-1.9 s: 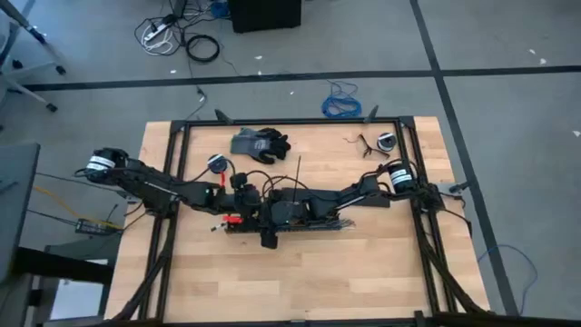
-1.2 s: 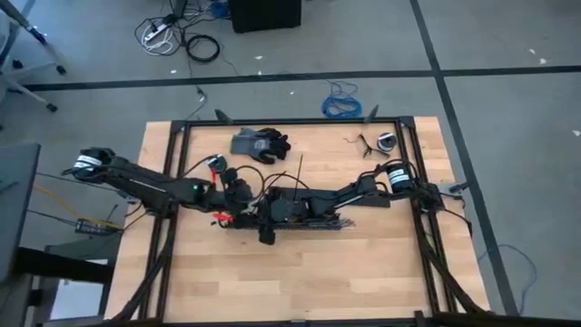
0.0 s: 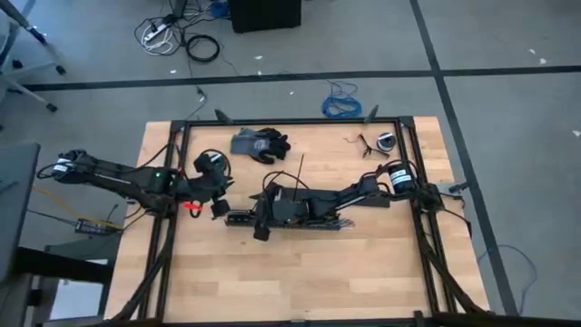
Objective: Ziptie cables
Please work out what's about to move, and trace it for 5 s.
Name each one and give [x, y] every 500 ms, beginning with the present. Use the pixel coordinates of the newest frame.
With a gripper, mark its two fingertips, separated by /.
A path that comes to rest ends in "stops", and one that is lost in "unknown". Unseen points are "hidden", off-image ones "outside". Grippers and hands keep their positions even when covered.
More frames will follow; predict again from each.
black zip tie: [260, 195] [261, 195] [262, 194] [262, 193] [262, 195] [261, 200] hidden [275, 193] stops
right gripper: [249, 199]/[250, 196] [249, 200]/[250, 198] [249, 202]/[250, 199] [249, 203]/[250, 200] [249, 206]/[250, 203] [250, 212]/[251, 209] [255, 213]/[255, 210] [254, 213]/[254, 210] [258, 216]/[258, 213] stops

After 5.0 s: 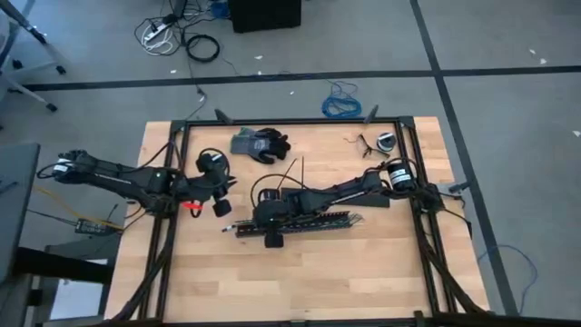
left gripper: [237, 182]/[235, 177] [237, 182]/[235, 177] [239, 182]/[237, 177] [238, 182]/[237, 177] [238, 182]/[236, 177] [238, 182]/[237, 177] [239, 182]/[237, 177] [242, 184]/[241, 180] [258, 200]/[258, 196] [270, 209]/[271, 204] [272, 199]/[273, 195]
right gripper: [259, 216]/[259, 213] [261, 216]/[261, 213] [259, 217]/[259, 213] [257, 217]/[257, 214] [255, 218]/[255, 214] [253, 219]/[253, 212] [257, 215]/[257, 205] [266, 213]/[266, 203] [300, 216]/[304, 205] [321, 216]/[326, 205] [312, 210]/[314, 199]

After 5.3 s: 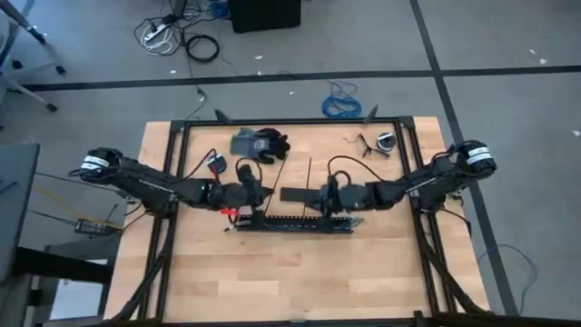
left gripper: [273, 193]/[274, 190] [280, 198]/[280, 195] [286, 202]/[285, 200] [290, 205]/[289, 203] [291, 207]/[290, 206] [294, 209]/[294, 207] [298, 211]/[297, 209] [297, 213]/[296, 211] [298, 216]/[298, 214] stops
right gripper: [306, 207]/[307, 195] [304, 210]/[305, 198] [302, 213]/[303, 202] [300, 213]/[302, 204] [299, 211]/[300, 206] [299, 211]/[300, 208] stops

